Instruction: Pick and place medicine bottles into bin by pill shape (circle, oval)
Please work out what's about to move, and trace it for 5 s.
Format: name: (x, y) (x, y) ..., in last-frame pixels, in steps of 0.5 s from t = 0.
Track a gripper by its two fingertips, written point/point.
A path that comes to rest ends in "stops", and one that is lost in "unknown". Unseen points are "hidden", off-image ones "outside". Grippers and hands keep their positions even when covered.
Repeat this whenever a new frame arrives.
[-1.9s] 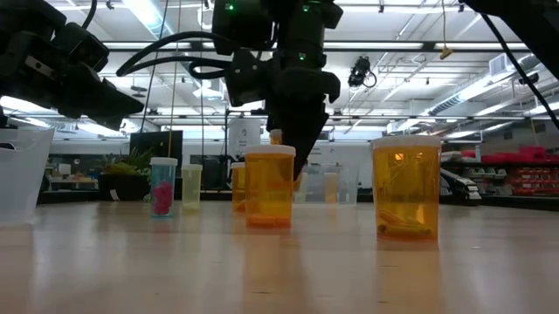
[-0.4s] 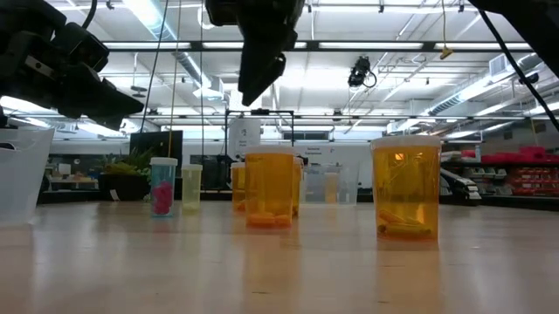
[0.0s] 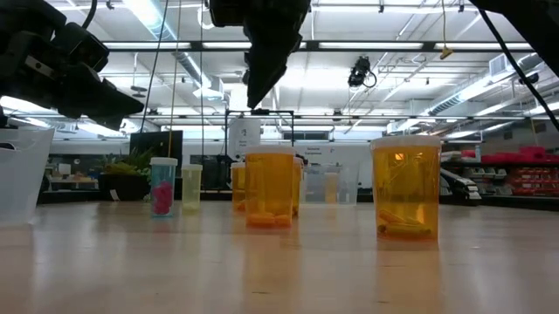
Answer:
robot's left gripper: (142, 109)/(140, 107) (143, 105)/(141, 103) (142, 105)/(141, 104) (155, 91)/(153, 88) (162, 116)/(160, 109) (167, 136)/(167, 126) (172, 151)/(174, 141) (180, 170)/(179, 165) (192, 179)/(189, 178) (194, 183)/(194, 183) (195, 183)/(195, 183)
robot's right gripper: (255, 94)/(254, 105) (232, 96)/(230, 105) (246, 79)/(242, 85) (285, 14)/(282, 24) (319, 19)/(316, 25) outside (372, 5)/(369, 10) (388, 14)/(384, 19) (407, 32)/(403, 37) (410, 60)/(407, 62) (411, 58)/(408, 61)

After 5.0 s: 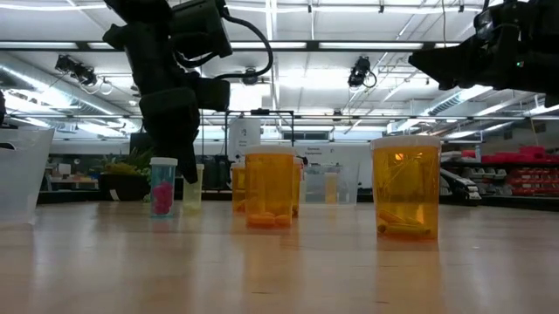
pale yellow pill bottle: (193, 187) (196, 186) (227, 143) (272, 120) (296, 139) (320, 159) (319, 177) (318, 184) stops
robot's left gripper: (195, 183)/(195, 183) (198, 183)/(199, 183) (230, 140)/(232, 138) (272, 114)/(277, 112) (310, 127)/(315, 127) (320, 158)/(326, 157) (317, 176)/(323, 176) (317, 180)/(323, 179) (313, 181)/(321, 180) (314, 164)/(322, 163) (279, 152)/(281, 149)

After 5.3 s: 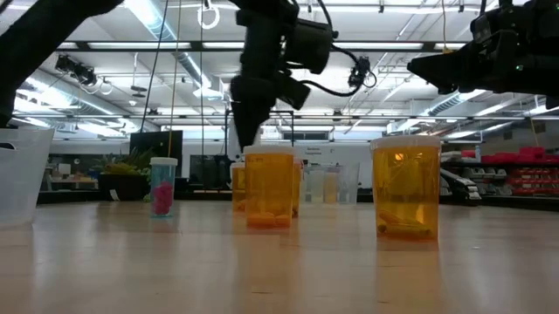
blue bottle with pink pills: (162, 187) (162, 187) (162, 187) (162, 187) (162, 187) (166, 187) (199, 163) (245, 135) (283, 119) (305, 110) (314, 101)
robot's left gripper: (244, 154)/(243, 155) (185, 158)/(184, 160) (145, 156)/(141, 156) (121, 191)/(115, 192) (157, 193)/(159, 192) (163, 193)/(164, 192) (188, 175)/(189, 173) (246, 135)/(249, 130) (287, 124)/(292, 120) (308, 112)/(313, 108) (318, 104)/(323, 100)

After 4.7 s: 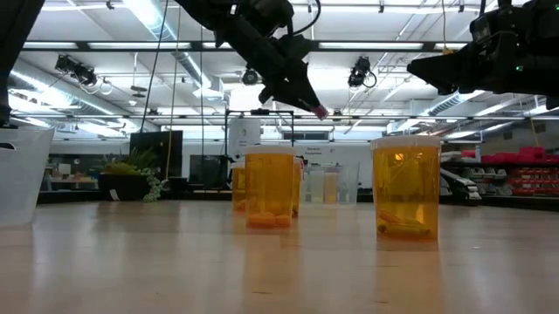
blue bottle with pink pills: (313, 106) (309, 114) (295, 146) hidden hidden hidden hidden hidden hidden hidden hidden
robot's left gripper: (313, 109)/(319, 105) (318, 106)/(324, 102) (293, 150)/(299, 148) (284, 180)/(290, 179) (281, 181)/(287, 181) (279, 182)/(285, 182) (293, 182)/(299, 182) (296, 189)/(302, 190) (286, 190)/(295, 190) (288, 169)/(298, 169) (296, 147)/(299, 147)

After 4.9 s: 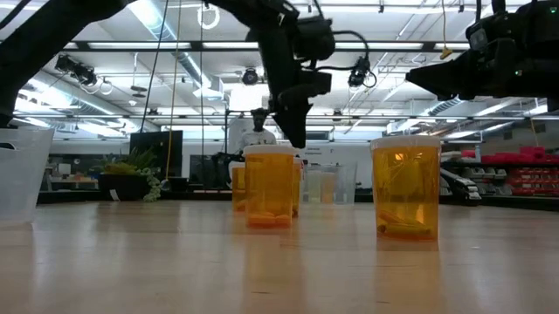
robot's left gripper: (299, 147)/(304, 148) (273, 146)/(273, 145) (282, 145)/(285, 143) (297, 167)/(304, 167) (285, 170)/(289, 170) (287, 186)/(290, 187) (287, 148)/(291, 146) (267, 167)/(273, 166) (249, 177)/(254, 176) (248, 185)/(251, 185) (243, 185)/(246, 185)

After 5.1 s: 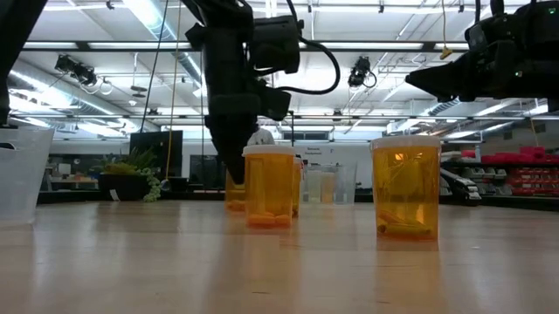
orange pill bottle: (240, 185) (226, 159) (214, 149) (210, 149) (194, 145) (153, 130) (97, 101) (33, 56) hidden hidden hidden
robot's left gripper: (238, 184)/(240, 184) (222, 153)/(224, 149) (207, 149)/(206, 144) (209, 148)/(210, 144) (195, 146)/(193, 141) (160, 139)/(155, 132) (85, 113)/(71, 92) outside outside outside outside

